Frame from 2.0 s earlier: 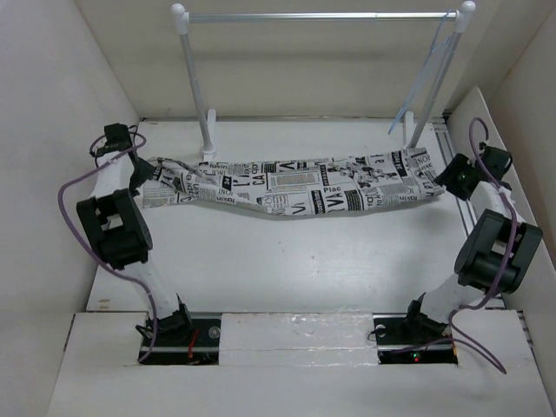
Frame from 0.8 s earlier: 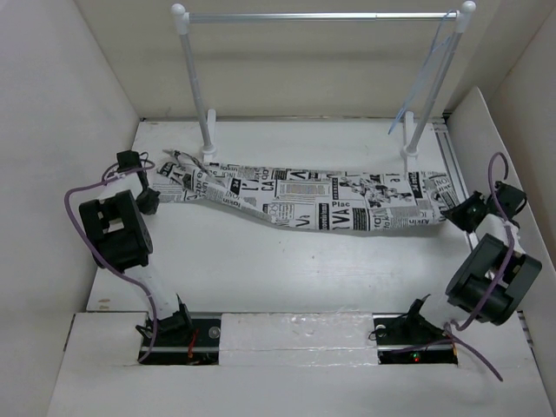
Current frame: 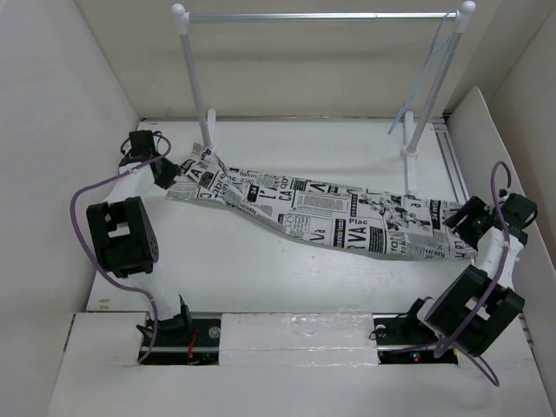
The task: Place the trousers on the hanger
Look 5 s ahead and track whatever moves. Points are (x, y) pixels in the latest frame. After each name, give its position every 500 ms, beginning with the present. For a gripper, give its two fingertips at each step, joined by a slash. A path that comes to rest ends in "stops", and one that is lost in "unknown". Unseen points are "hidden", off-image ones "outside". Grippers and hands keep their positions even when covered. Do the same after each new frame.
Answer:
newspaper-print trousers: (323, 214) (323, 214) (323, 214) (322, 214) (321, 213) (320, 212) (318, 211) (316, 210) (315, 210) (313, 210) (310, 212)
robot's left gripper: (174, 180)/(178, 174) (185, 179)/(189, 173) (187, 173)/(189, 171) (179, 163)/(180, 162) (172, 175)/(173, 173) (173, 122)/(174, 120) (170, 180)/(171, 179) (162, 197)/(171, 182) (173, 198)/(178, 189) (172, 193)/(174, 191) (154, 207)/(156, 206)
robot's right gripper: (446, 222)/(461, 235) (411, 219)/(425, 224) (405, 223)/(419, 227) (403, 225)/(417, 229) (397, 227)/(410, 229) (396, 226)/(409, 229) (395, 225)/(409, 227) (394, 225)/(408, 227) (390, 224)/(405, 226) (417, 231)/(439, 247) (440, 230)/(450, 246)

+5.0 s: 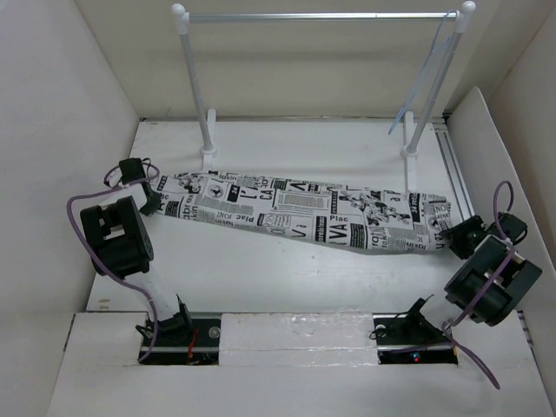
newspaper-print trousers: (309, 213) (302, 230) (300, 235) (298, 235) (311, 231) (324, 224) (310, 227) (288, 229) (253, 239) (249, 244) (248, 245)
robot's left gripper: (153, 210)/(154, 209) (140, 239)/(142, 237) (153, 217)/(166, 202) (231, 233)/(239, 230) (287, 252)/(290, 252) (337, 266)/(339, 266) (351, 243)/(354, 243) (196, 164)/(199, 161) (168, 146)/(173, 142) (201, 191)/(206, 186) (278, 217)/(280, 217)
robot's right gripper: (442, 234)/(448, 243) (458, 244)/(459, 245) (444, 244)/(461, 268) (448, 253)/(448, 253) (460, 200)/(461, 200) (464, 145)/(465, 145) (416, 139)/(417, 139) (304, 153)/(304, 153) (183, 222)/(197, 212) (264, 197)/(264, 197) (346, 140)/(351, 138)

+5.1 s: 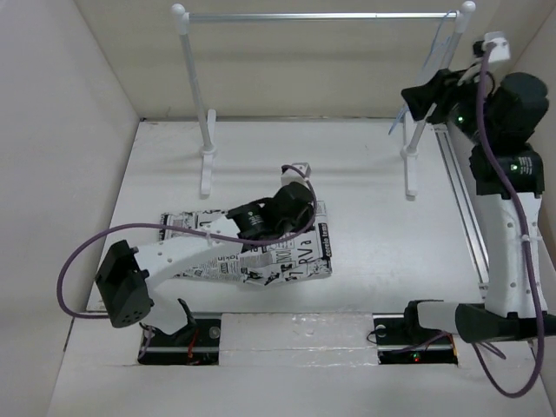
light blue wire hanger: (422, 74) (414, 67) (418, 72) (417, 73) (407, 75) (384, 120) (364, 163) (361, 168) (350, 204) (340, 242) (335, 257)
robot's left gripper: (311, 217)/(313, 217) (299, 240)/(303, 240) (298, 241)/(302, 242) (297, 242)/(301, 243) (308, 211)/(322, 212) (336, 129)/(357, 130) (341, 150)/(360, 151) (342, 147)/(351, 146) (336, 172)/(339, 172) (333, 226)/(335, 225) (320, 235)/(322, 234)
robot's right gripper: (401, 89)/(419, 86) (394, 99)/(409, 102) (390, 94)/(397, 95) (389, 94)/(391, 94) (390, 93)/(391, 93) (365, 148)/(366, 148) (348, 186)/(348, 186) (347, 192)/(347, 192) (341, 211)/(356, 203) (352, 238)/(352, 238) (328, 240)/(336, 237)

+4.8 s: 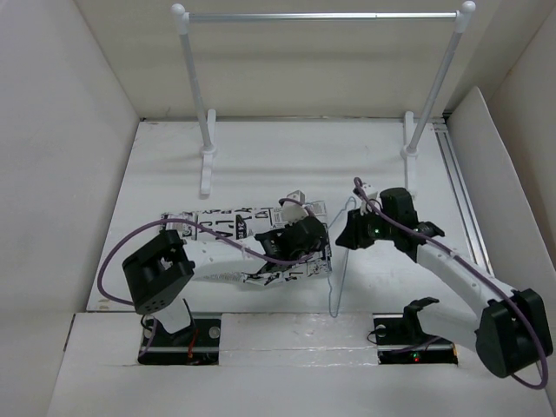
newspaper-print trousers: (248, 245) (249, 245) (249, 245) (276, 246) (294, 246) (297, 245) (299, 243) (304, 241) (298, 227) (298, 218) (300, 198)
light blue wire hanger: (339, 255) (327, 257) (318, 253) (304, 245) (290, 241) (295, 245) (298, 246) (305, 234) (312, 209) (313, 208) (315, 171)
robot's left gripper: (324, 234)/(326, 233) (315, 233)/(317, 232) (307, 227)/(309, 226) (284, 223)/(286, 222) (272, 225)/(274, 224) (291, 226)/(294, 226) (293, 229)/(295, 229) (299, 215)/(302, 215) (308, 181)/(311, 181) (307, 182)/(310, 182) (307, 124)/(344, 124)
robot's right gripper: (335, 241)/(341, 239) (320, 244)/(333, 241) (319, 243)/(319, 243) (348, 241)/(348, 241) (369, 248)/(369, 248) (372, 246)/(372, 246) (372, 243)/(372, 243) (371, 218)/(389, 214) (316, 228)/(327, 216) (302, 224)/(302, 224) (301, 187)/(301, 187)

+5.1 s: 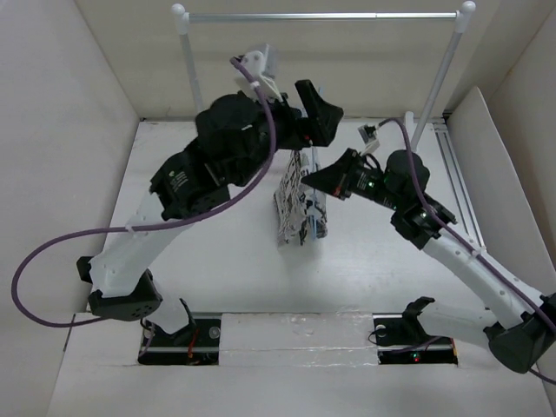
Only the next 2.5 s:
newspaper-print trousers: (301, 195) (341, 129) (390, 106) (395, 107) (392, 113) (398, 117)
light blue wire hanger: (315, 165) (364, 97) (408, 73) (414, 72) (413, 75) (415, 77)
robot's left gripper: (301, 111)/(342, 111) (238, 147)/(275, 145) (245, 195)/(281, 193) (246, 197)/(281, 195) (249, 196)/(286, 194) (246, 190)/(284, 187)
robot's right gripper: (303, 175)/(303, 175) (363, 92)/(363, 92) (395, 70)/(395, 70) (397, 86)/(397, 86) (417, 77)/(427, 91) (394, 145)/(415, 144)

